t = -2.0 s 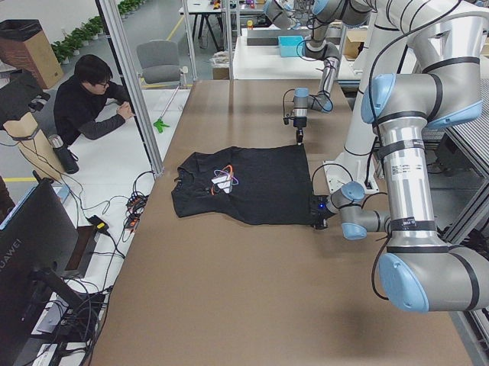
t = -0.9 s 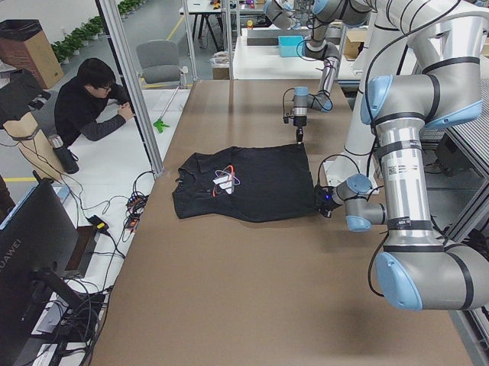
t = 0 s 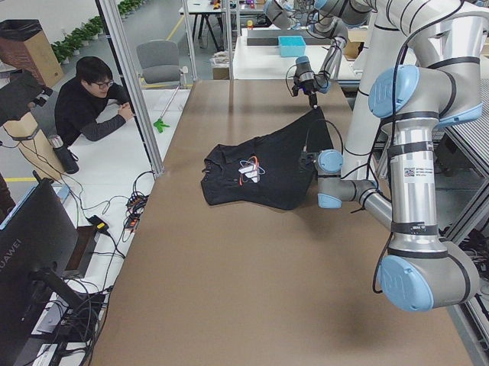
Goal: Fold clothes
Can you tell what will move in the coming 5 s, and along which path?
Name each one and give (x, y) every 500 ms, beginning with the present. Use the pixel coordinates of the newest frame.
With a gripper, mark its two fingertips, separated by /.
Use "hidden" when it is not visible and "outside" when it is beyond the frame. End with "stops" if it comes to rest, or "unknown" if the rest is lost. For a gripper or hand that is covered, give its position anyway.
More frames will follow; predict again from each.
black T-shirt: (269, 165) (261, 167) (254, 169) (250, 169) (246, 169) (245, 167) (243, 166) (242, 165) (242, 169) stops
left gripper: (307, 172)/(307, 169) (293, 169)/(293, 166) (278, 167)/(278, 164) (260, 168)/(260, 165) (244, 169)/(244, 166) (235, 174)/(235, 171) (226, 178)/(226, 175) (218, 182)/(218, 179) (213, 180)/(213, 176) (208, 178)/(209, 173) (207, 177)/(207, 172)
right gripper: (316, 109)/(315, 107) (298, 109)/(298, 107) (282, 109)/(283, 107) (271, 108)/(271, 106) (260, 108)/(260, 106) (251, 110)/(252, 108) (243, 111)/(244, 110) (237, 113)/(238, 112) (243, 118)/(243, 115) (249, 122)/(249, 119) (256, 128)/(256, 124)

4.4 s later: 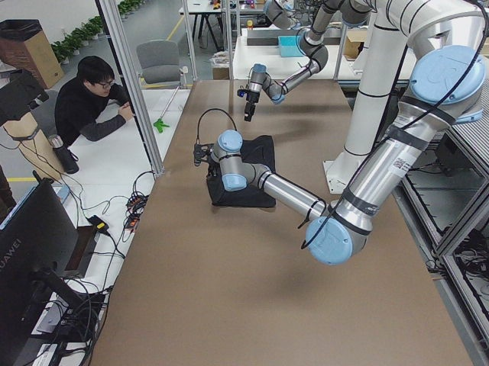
black T-shirt: (242, 172) (242, 172) (242, 172) (242, 172) (242, 172) (246, 172) (250, 172) (255, 172) (264, 174) stops
left gripper: (209, 178)/(209, 173) (207, 178)/(208, 173) (205, 177)/(206, 172) (204, 176)/(205, 171) (203, 175)/(204, 171) (203, 175)/(204, 171) (203, 175)/(203, 171) (203, 176)/(203, 171) (204, 178)/(203, 173) (207, 180)/(206, 174) (240, 204)/(237, 200)
right gripper: (248, 121)/(248, 118) (255, 127)/(255, 123) (262, 132)/(262, 128) (268, 137)/(269, 133) (271, 139)/(272, 136) (279, 136)/(280, 134) (287, 133)/(287, 131) (296, 132)/(296, 130) (308, 144)/(308, 140) (297, 142)/(297, 138) (274, 133)/(275, 130)

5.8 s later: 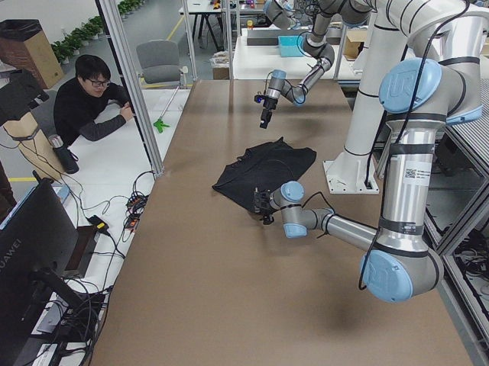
black T-shirt: (264, 174) (262, 175) (260, 175) (258, 176) (251, 178) (244, 180) (238, 181) stops
left gripper: (266, 224)/(262, 219) (257, 217)/(254, 213) (248, 210)/(245, 206) (238, 203)/(237, 200) (219, 195)/(218, 193) (199, 187)/(198, 185) (185, 182)/(183, 180) (182, 182)/(180, 181) stops
right gripper: (262, 128)/(263, 125) (262, 129)/(263, 125) (263, 129)/(263, 126) (263, 130)/(264, 126) (264, 131)/(264, 128) (266, 132)/(265, 130) (269, 136)/(267, 133) (277, 143)/(274, 137) (283, 149)/(278, 143) (289, 155)/(282, 148) (291, 159)/(284, 153)

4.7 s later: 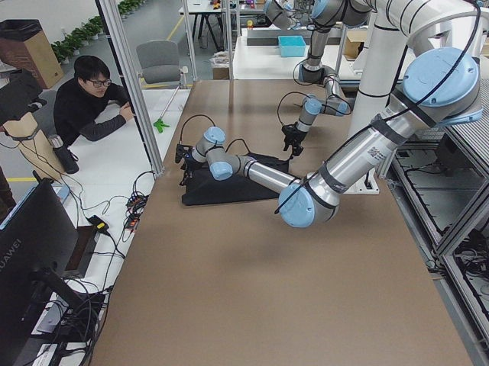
black T-shirt: (238, 181) (238, 181) (238, 181) (238, 180) (238, 180) (239, 179) (240, 179) (241, 177) (242, 176) (244, 174) (253, 171)
right gripper: (292, 159)/(284, 151) (289, 160)/(284, 155) (287, 161)/(284, 158) (283, 160)/(281, 158) (280, 158)/(278, 156) (279, 153)/(278, 152) (280, 148)/(279, 147) (282, 145)/(281, 143) (285, 142)/(283, 141) (288, 138)/(286, 137) (294, 133)/(291, 131)

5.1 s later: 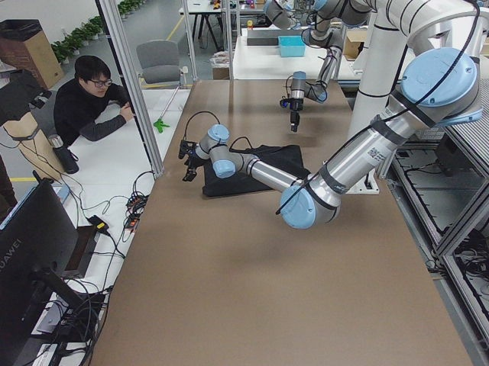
right gripper: (295, 132)/(293, 130) (286, 132)/(281, 131) (274, 136)/(269, 136) (260, 143)/(255, 142) (246, 149)/(242, 148) (232, 152)/(228, 150) (224, 154)/(220, 152) (222, 155)/(218, 153) (220, 153)/(218, 152) (218, 150)/(216, 148) (217, 148)/(215, 147)

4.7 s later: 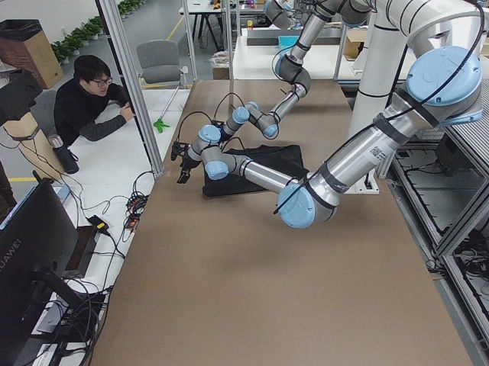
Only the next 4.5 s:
right gripper: (216, 147)/(214, 146) (219, 150)/(216, 148) (221, 152)/(218, 150) (224, 155)/(220, 152) (222, 153)/(220, 151) (221, 152)/(219, 150) (217, 147)/(215, 146) (218, 145)/(215, 144) (223, 145)/(219, 143) (233, 147)/(229, 145)

